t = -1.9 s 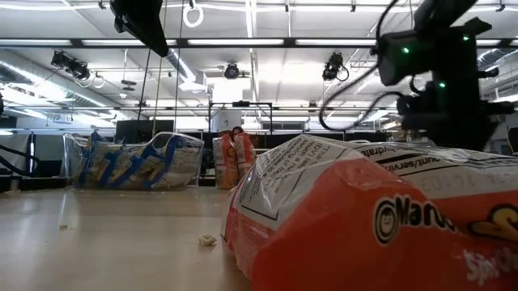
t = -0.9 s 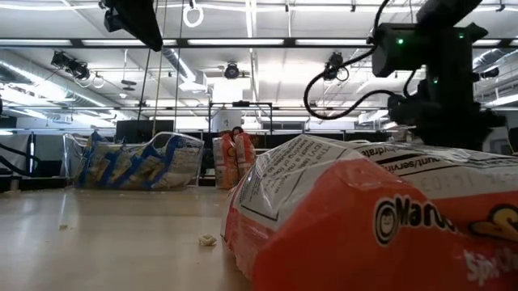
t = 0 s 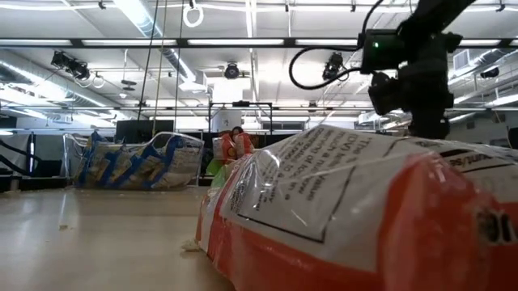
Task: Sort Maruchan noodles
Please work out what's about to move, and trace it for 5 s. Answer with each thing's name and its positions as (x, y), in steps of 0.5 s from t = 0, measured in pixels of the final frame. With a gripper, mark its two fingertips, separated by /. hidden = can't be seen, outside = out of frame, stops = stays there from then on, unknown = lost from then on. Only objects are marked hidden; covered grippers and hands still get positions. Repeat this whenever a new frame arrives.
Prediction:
red Maruchan ramen packet: (380, 218) (377, 218) (371, 216) stops
red Maruchan ramen packet: hidden hidden hidden (381, 140) (345, 144) (309, 147) hidden hidden hidden hidden hidden
green and yellow ramen packet: (271, 179) (269, 179) (264, 179) stops
robot's left gripper: outside outside (173, 13)/(176, 8) (120, 51)/(123, 50) (132, 41)/(134, 38) (130, 42)/(133, 39) (131, 42)/(133, 40) (105, 22)/(106, 18) (110, 13)/(110, 8) outside outside
robot's right gripper: (423, 146)/(428, 162) (459, 179)/(462, 200) (431, 185)/(431, 186) (356, 81)/(356, 81) (311, 95)/(312, 95) (302, 129)/(303, 129) (308, 141)/(312, 141) (303, 137)/(313, 135) (281, 85)/(287, 89) outside outside

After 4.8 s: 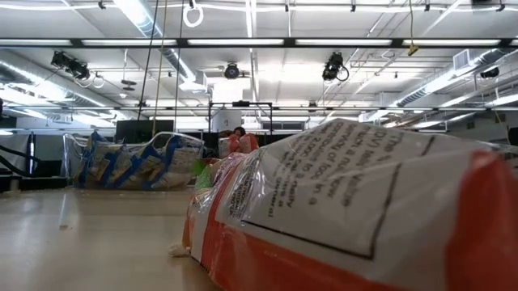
red Maruchan ramen packet: (368, 215) (368, 215) (375, 221) (368, 208) (307, 117) (272, 91) (267, 135) (274, 159) (281, 162) stops
robot's right gripper: outside/(475, 5) outside/(416, 36) outside/(451, 172) outside outside (267, 68)/(267, 68) (264, 124)/(265, 124) (283, 147)/(286, 148) (313, 138)/(321, 139) (279, 138)/(286, 140) (269, 148)/(283, 151)

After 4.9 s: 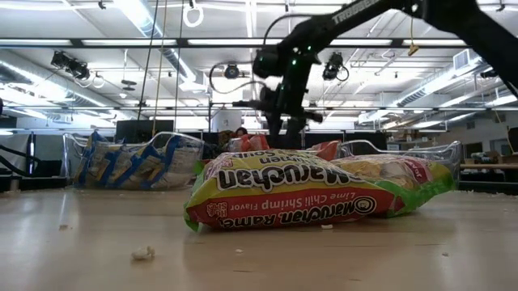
red Maruchan ramen packet: (281, 165) (281, 165) (275, 145) (285, 154) (300, 164) (303, 164) stops
clear bin with blue ramen packets: (134, 162) (134, 162) (134, 162) (134, 162) (134, 162) (134, 162) (134, 162) (134, 162) (134, 162) (144, 163) (151, 163)
robot's left gripper: outside (157, 3)/outside (156, 4)/(157, 1) (156, 4)/(157, 1) (156, 5)/(158, 2) (159, 1)/outside (155, 5)/(157, 2) (117, 104)/(120, 103) (112, 159)/(114, 159) (135, 153)/(136, 152) (158, 130)/(159, 129)
robot's right gripper: (272, 144)/(284, 145) (272, 156)/(282, 157) (271, 130)/(271, 130) (287, 156)/(288, 157) (310, 149)/(315, 149) (297, 147)/(301, 147) (313, 128)/(318, 128) (300, 58)/(305, 62) (311, 73)/(317, 78) (321, 138)/(327, 139) (339, 181)/(345, 181)

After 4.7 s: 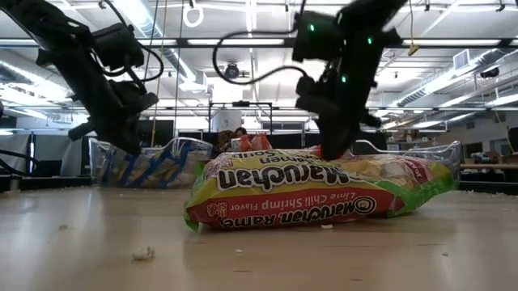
green and yellow ramen packet: (290, 191) (288, 191) (279, 191) stops
green and yellow ramen packet: (385, 184) (392, 184) (401, 187) stops
green and yellow ramen packet: (261, 179) (261, 179) (261, 179) (264, 179) (267, 179) (327, 157) (368, 101) (358, 124) (348, 148) (353, 159) (357, 167)
robot's left gripper: (138, 155)/(140, 155) (167, 108)/(168, 107) (184, 13)/(184, 11) outside outside outside outside outside outside stops
robot's right gripper: (324, 163)/(330, 163) (357, 169)/(363, 171) (305, 83)/(303, 91) (326, 160)/(304, 163) (327, 178)/(314, 180) (330, 115)/(329, 115) (361, 84)/(361, 84) (342, 127)/(342, 127) (345, 135)/(345, 134) (353, 142)/(352, 142) (359, 147)/(357, 145)

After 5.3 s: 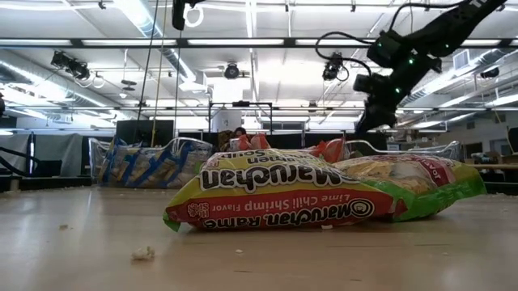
green and yellow ramen packet: (359, 171) (359, 171) (359, 171) (357, 169) (351, 160) (349, 163) stops
robot's right gripper: (356, 135)/(355, 132) (348, 147)/(357, 150) (350, 158)/(361, 161) (350, 157)/(350, 157) (345, 140)/(345, 140) (346, 152)/(347, 153) (343, 142)/(348, 153) (351, 123)/(358, 133) (349, 71)/(357, 86) (400, 103)/(420, 130) (382, 150)/(405, 182)

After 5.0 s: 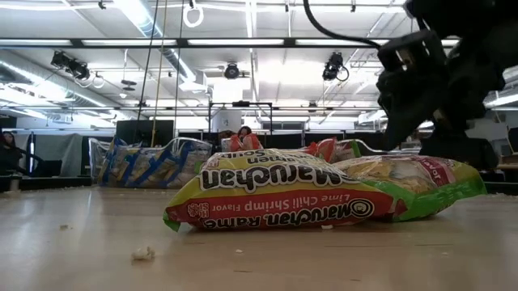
green and yellow ramen packet: (279, 191) (241, 193) (206, 196) stops
green and yellow ramen packet: (401, 187) (395, 187) (366, 114) (374, 106) (376, 124) (369, 151) (365, 163) (365, 165) (368, 166) (372, 169) (376, 172)
robot's left gripper: outside outside outside outside outside outside (177, 1)/(177, 0) (177, 1)/(177, 0) outside outside outside
robot's right gripper: (382, 150)/(405, 182) (383, 174)/(387, 193) (370, 90)/(370, 91) (368, 76)/(368, 75) (394, 106)/(394, 106) (367, 136)/(365, 135) (357, 146)/(353, 144) (357, 149)/(350, 146) (360, 147)/(354, 144) (362, 137)/(355, 134) (359, 118)/(355, 114)

